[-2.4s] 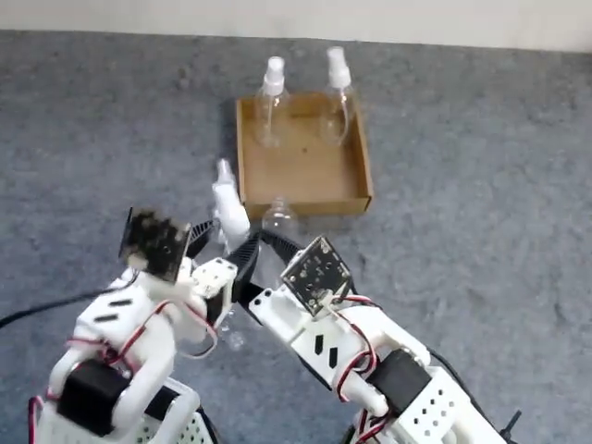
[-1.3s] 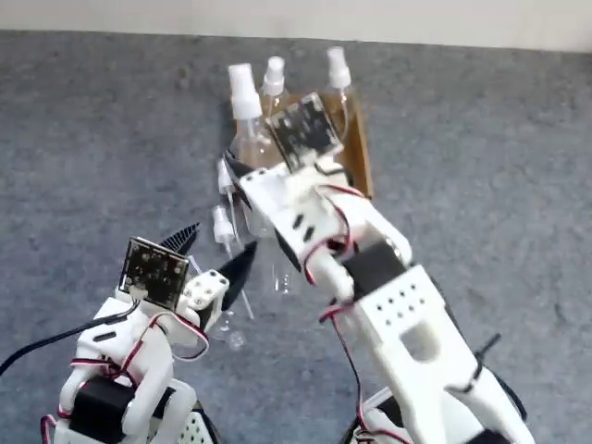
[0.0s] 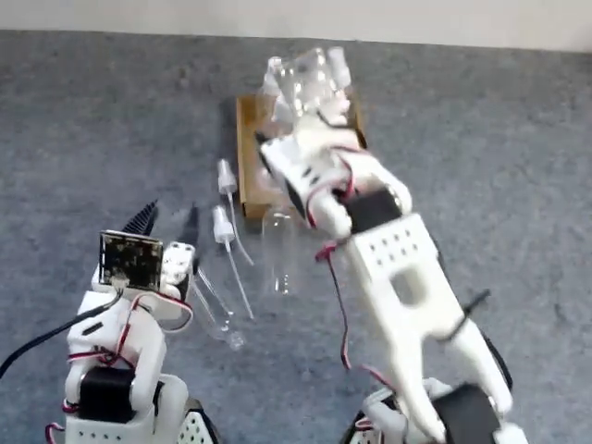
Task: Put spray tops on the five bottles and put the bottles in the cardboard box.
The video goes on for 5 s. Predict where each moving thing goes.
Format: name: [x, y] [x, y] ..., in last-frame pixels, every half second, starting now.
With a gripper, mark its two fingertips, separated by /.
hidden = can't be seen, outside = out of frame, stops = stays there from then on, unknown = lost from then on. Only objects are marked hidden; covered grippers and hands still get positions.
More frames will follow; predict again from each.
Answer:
clear bottle with white spray top: [272, 146] [265, 126] [265, 125] [270, 128] hidden hidden hidden hidden hidden hidden hidden
left gripper: [157, 199]/[195, 203] [152, 196]/[167, 195] stops
right gripper: [256, 134]/[295, 125] [251, 127]/[284, 117] [251, 131]/[284, 121] [258, 142]/[291, 130] [261, 148]/[294, 132] [261, 150]/[296, 134] [262, 154]/[299, 137] [261, 151]/[300, 134] [260, 144]/[301, 127] [256, 158]/[299, 140] [254, 211]/[297, 196]

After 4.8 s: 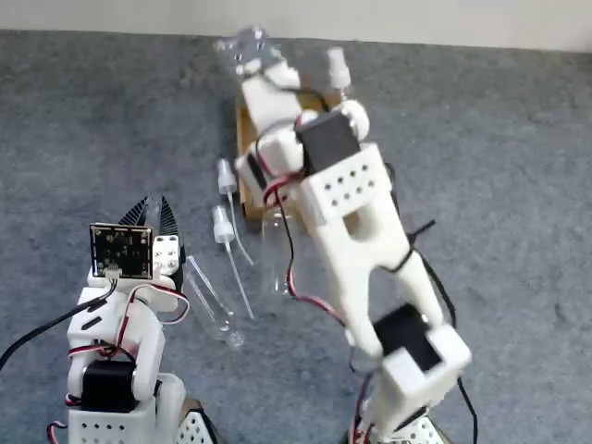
clear plastic bottle: [280, 247] [280, 247] [280, 247] [280, 247] [280, 247] [328, 249] [424, 262] [464, 284] [461, 276] stops
white spray top with tube: [228, 248] [228, 248] [228, 248] [228, 248] [228, 248] [228, 248] [228, 248] [228, 248] [228, 248] [218, 245] [201, 202]
left gripper: [149, 195]/[164, 195] [149, 195]/[164, 195] [149, 195]/[164, 195] [149, 195]/[164, 195] [149, 195]/[164, 195] [148, 198]/[166, 199] [157, 203]/[182, 205] [184, 206]/[210, 210] [201, 213]/[228, 217] [208, 218]/[226, 220] [191, 168]/[209, 170]
right gripper: [253, 185]/[295, 167] [257, 250]/[300, 239] [258, 252]/[300, 243] [259, 254]/[300, 247] [263, 259]/[298, 253] [314, 269]/[347, 261] [409, 282]/[443, 277] [447, 294]/[481, 296] [450, 287]/[483, 290] stops

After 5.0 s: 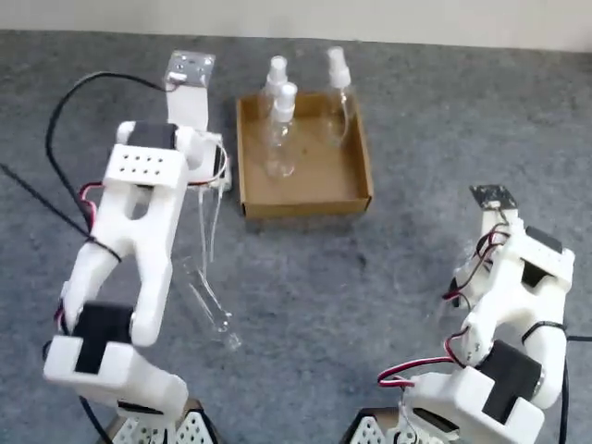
clear plastic bottle: [461, 276] [466, 263] [472, 250] hidden [428, 239] [307, 263] [255, 310] [249, 308] [243, 304] [240, 288] [240, 269]
white spray top with tube: [201, 202] [193, 223] [186, 245] [186, 245] [181, 240] [158, 224] [146, 205] [172, 219] [194, 232] [204, 236] [222, 232]
left gripper: [191, 168]/[209, 170] [184, 183]/[202, 185] [176, 197]/[195, 200] [176, 197]/[195, 199] [168, 191]/[190, 193] [136, 176]/[168, 173] [103, 173]/[147, 158] [138, 184]/[179, 173] [168, 194]/[206, 187] [181, 201]/[218, 197] [195, 204]/[237, 201]
right gripper: [450, 287]/[484, 290] [453, 277]/[486, 279] [455, 266]/[488, 269] [448, 267]/[482, 269] [408, 237]/[446, 231] [282, 277]/[321, 251] [226, 317]/[262, 288] [221, 317]/[256, 287] [216, 312]/[251, 283] [214, 293]/[251, 265] [220, 273]/[258, 246]

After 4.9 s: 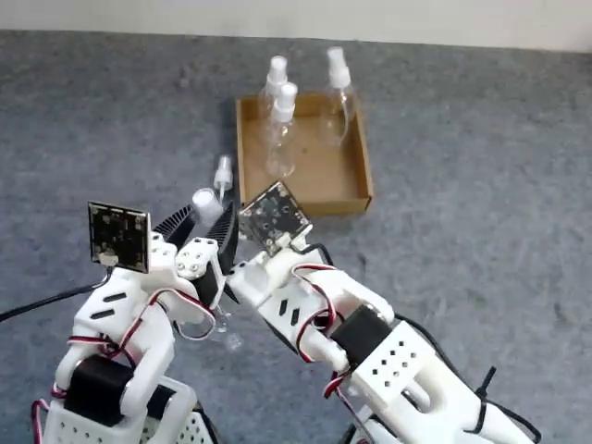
clear plastic bottle: [239, 273] [256, 250] [295, 209] [289, 168] [280, 194] [295, 190] [325, 155] [324, 145] [326, 149] [334, 154] [340, 154]
white spray top with tube: [218, 236] [244, 212] [285, 164] [282, 118] [277, 152] [296, 153] [330, 118] [329, 110] [329, 115] [336, 123] [344, 124]
left gripper: [193, 204]/[233, 200] [192, 203]/[238, 202] [168, 199]/[214, 200] [195, 210]/[256, 229] [201, 203]/[261, 230] [188, 199]/[254, 224] [144, 200]/[205, 206] [113, 210]/[148, 207] [110, 225]/[137, 224] stops
right gripper: [217, 277]/[256, 250] [234, 247]/[275, 225] [264, 189]/[315, 175] [257, 146]/[312, 134] [240, 171]/[297, 155] [257, 167]/[310, 154] [300, 135]/[343, 129] [302, 131]/[343, 125] [305, 137]/[344, 130] [313, 145]/[351, 139] [320, 145]/[358, 140]

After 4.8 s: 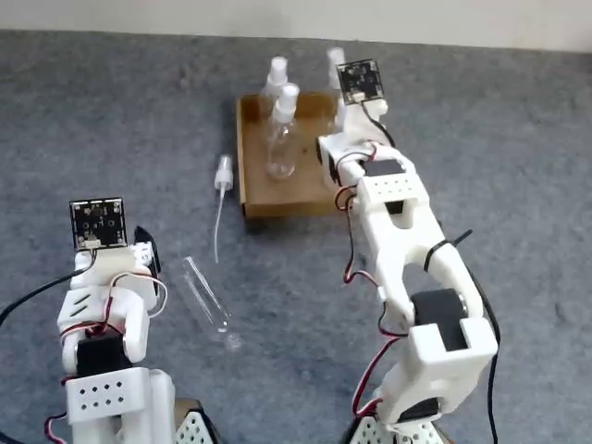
clear plastic bottle: [205, 303] [205, 303] [205, 303] [205, 303] [205, 303] [205, 303] [205, 303] [208, 303] [258, 291] [368, 281] [377, 296]
left gripper: [111, 227]/[138, 226] [111, 227]/[138, 226] [111, 227]/[138, 226] [72, 223]/[95, 224] [33, 220]/[53, 223] [3, 217]/[20, 222] [9, 213]/[28, 219] [11, 214]/[30, 221] [16, 212]/[35, 220] [38, 207]/[57, 216] [88, 209]/[105, 221]
right gripper: [320, 145]/[358, 140] [320, 144]/[359, 140] [322, 146]/[367, 140] [277, 200]/[317, 184] [232, 255]/[267, 229] [197, 301]/[228, 268] [204, 319]/[233, 288] [212, 321]/[234, 292] [270, 313]/[288, 283] [390, 303]/[401, 269] [401, 312]/[402, 275]

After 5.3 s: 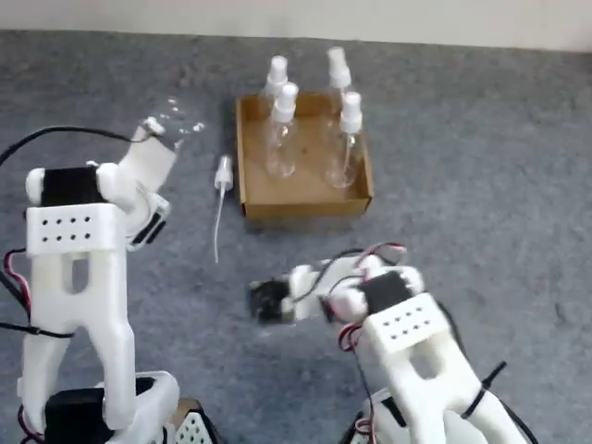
clear plastic bottle: [307, 301] [307, 288] [303, 285] [303, 291] [303, 292] [304, 292] [304, 292] [300, 298] [295, 302] [288, 306] [319, 303]
right gripper: [329, 312]/[325, 275] [329, 302]/[321, 262] [322, 300]/[329, 248] [296, 267]/[339, 271] [287, 266]/[332, 299] [283, 263]/[330, 301] [294, 260]/[334, 299] [297, 267]/[332, 298] [291, 275]/[323, 302] [282, 284]/[312, 308] [314, 277]/[342, 298]

